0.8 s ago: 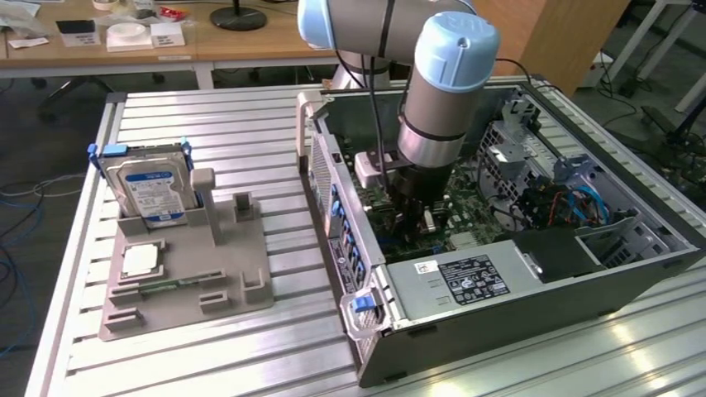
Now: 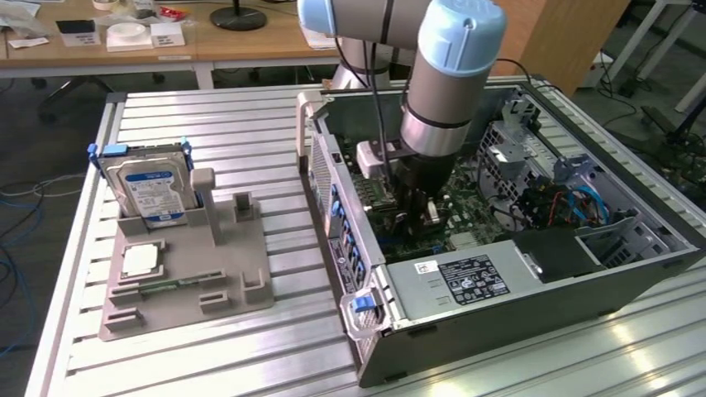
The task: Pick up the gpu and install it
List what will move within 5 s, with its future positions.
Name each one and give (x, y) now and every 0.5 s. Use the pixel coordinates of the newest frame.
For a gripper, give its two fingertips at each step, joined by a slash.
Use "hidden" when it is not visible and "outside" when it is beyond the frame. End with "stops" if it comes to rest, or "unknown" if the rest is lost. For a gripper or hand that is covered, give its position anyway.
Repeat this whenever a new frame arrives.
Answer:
gripper: (400, 222)/(407, 238) (402, 214)/(410, 230) (406, 204)/(414, 221) (408, 198)/(416, 214) (410, 202)/(414, 211) (412, 206)/(412, 207) (412, 206)/(412, 206) (412, 206)/(412, 206) (412, 206)/(412, 206) (411, 206)/(411, 207) (403, 208)/(403, 208)

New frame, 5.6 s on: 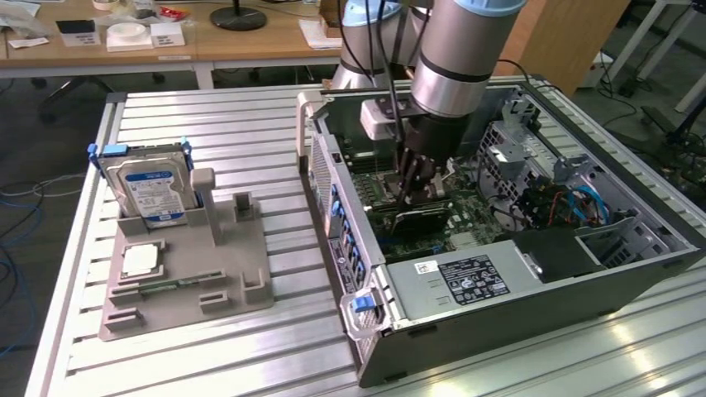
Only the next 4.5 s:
gripper: (402, 208)/(402, 208) (401, 208)/(402, 208) (399, 208)/(399, 208) (397, 207)/(397, 208) (393, 208)/(393, 208) (391, 209)/(391, 209) (389, 211)/(389, 211) stops

